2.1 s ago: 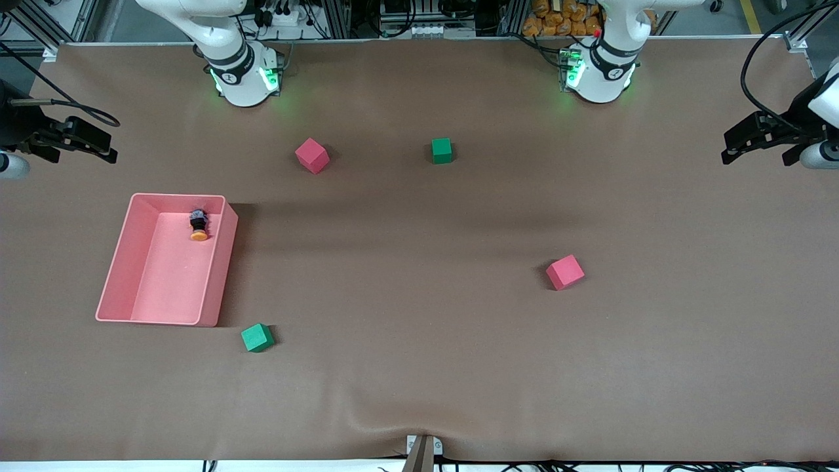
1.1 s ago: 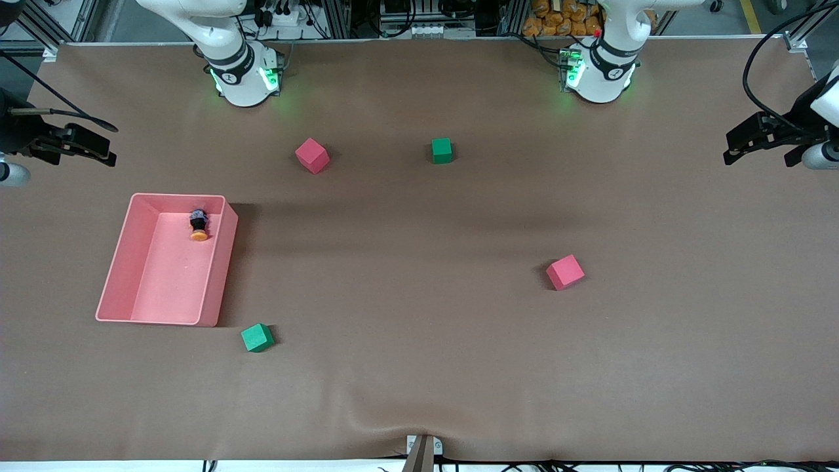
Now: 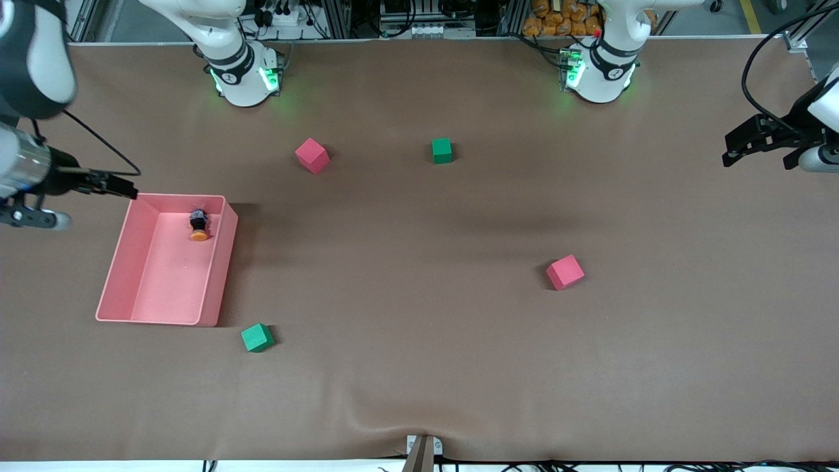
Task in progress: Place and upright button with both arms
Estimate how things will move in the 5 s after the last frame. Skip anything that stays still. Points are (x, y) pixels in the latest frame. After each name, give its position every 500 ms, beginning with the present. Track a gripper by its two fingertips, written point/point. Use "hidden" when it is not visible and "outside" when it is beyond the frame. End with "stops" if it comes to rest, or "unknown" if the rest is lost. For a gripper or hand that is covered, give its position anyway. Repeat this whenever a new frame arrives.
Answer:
black push button with orange cap: (199, 224) (199, 224) (199, 224) (199, 224) (199, 224) (199, 224) (199, 224) (196, 228) (177, 243) (159, 250) (206, 250)
robot's right gripper: (92, 190)/(135, 195) (125, 219)/(163, 224) (162, 229)/(195, 232) (176, 224)/(208, 228) (181, 221)/(212, 225) (183, 221)/(214, 224) (191, 222)/(210, 224) (192, 225)/(207, 226) (170, 244)/(186, 244) (139, 250)/(156, 248) (184, 257)/(203, 249)

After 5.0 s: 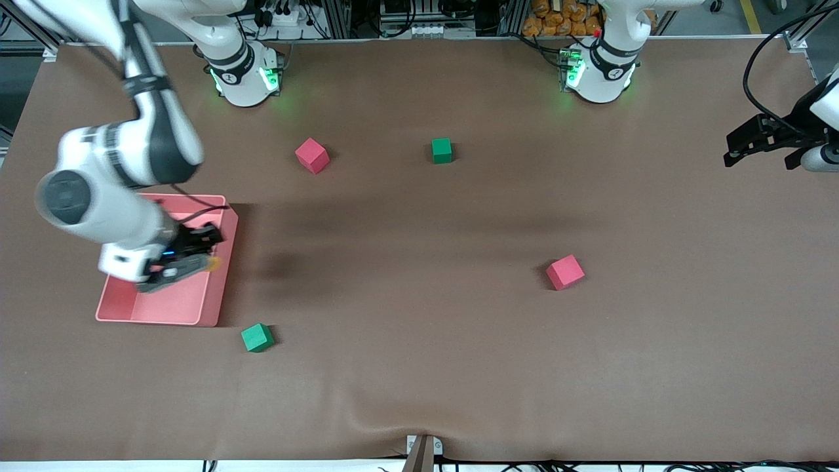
black push button with orange cap: (210, 250) (323, 236) hidden hidden hidden hidden hidden (427, 240) stops
robot's left gripper: (729, 162)/(786, 164) (729, 162)/(786, 164) (725, 165)/(781, 166) (720, 171)/(775, 172) (720, 171)/(775, 172) (720, 171)/(775, 172) (720, 171)/(775, 172) (719, 170)/(774, 171) (693, 152)/(748, 156) (635, 181)/(681, 189) (549, 204)/(593, 208)
robot's right gripper: (193, 257)/(211, 248) (307, 244)/(323, 233) (362, 234)/(379, 228) (396, 241)/(413, 239) (413, 236)/(429, 237) (419, 237)/(434, 238) (408, 241)/(441, 245) (361, 253)/(398, 261) (298, 261)/(338, 268) (275, 264)/(316, 269) (228, 266)/(269, 269)

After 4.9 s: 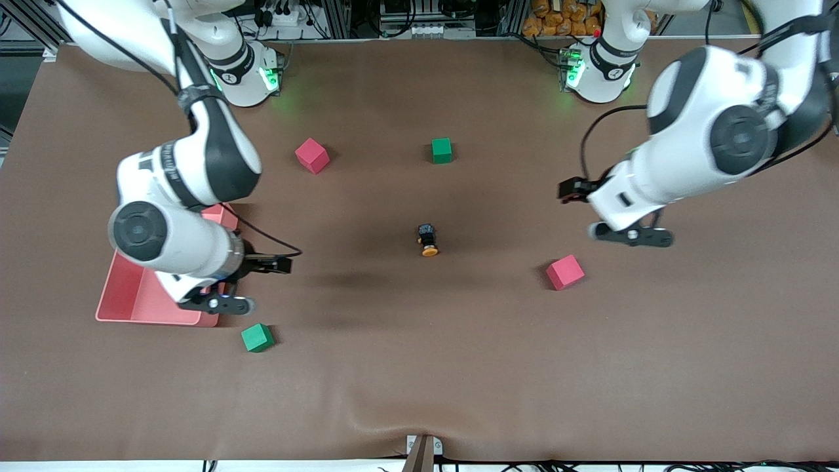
robot's left gripper: (564, 200)/(608, 205) (497, 228)/(539, 228) (445, 240)/(483, 236) (415, 240)/(450, 234) (404, 242)/(437, 234) (406, 244)/(439, 237) (410, 243)/(443, 237) (404, 234)/(436, 229) (415, 244)/(446, 238) stops
robot's right gripper: (242, 265)/(283, 269) (178, 263)/(220, 262) (132, 220)/(182, 211) (98, 208)/(152, 195) (57, 181)/(110, 177) (75, 172)/(125, 171) (57, 171)/(108, 171) (44, 169)/(95, 169) stops

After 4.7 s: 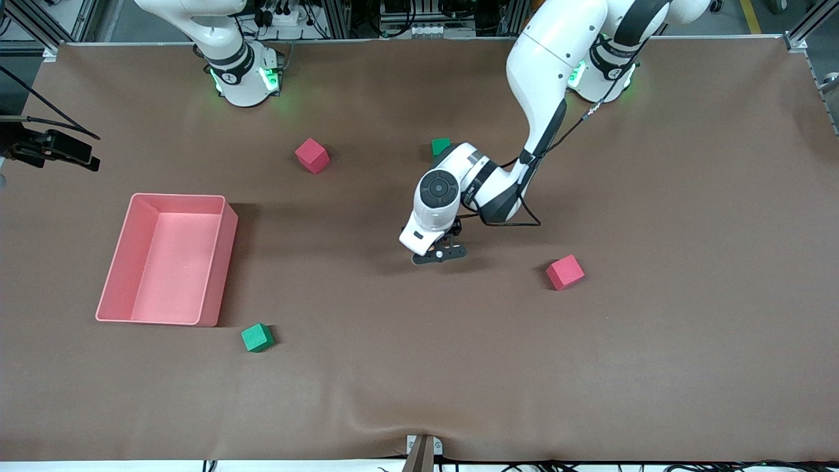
black push button with orange cap: hidden hidden hidden hidden (418, 229) (412, 210) (412, 200) (415, 196) (421, 202) stops
robot's left gripper: (416, 242)/(442, 237) (417, 241)/(441, 237) (420, 239)/(435, 237) (418, 240)/(433, 237) (409, 236)/(425, 232) (399, 212)/(412, 204) (400, 196)/(414, 189) (401, 200)/(415, 193) (415, 211)/(428, 204) (417, 213)/(431, 207) (421, 216)/(434, 209)

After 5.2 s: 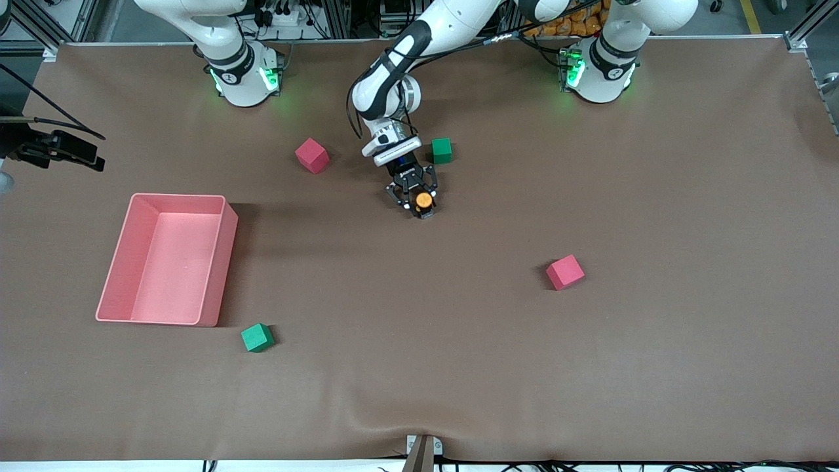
robot's left gripper: (418, 216)/(435, 208) (405, 212)/(435, 199) (393, 187)/(424, 171) (396, 170)/(432, 152) (438, 179)/(481, 161) (539, 198)/(592, 188) (647, 165)/(702, 161) (667, 121)/(720, 117) (672, 147)/(728, 144) (688, 148)/(747, 150) (720, 156)/(778, 158)

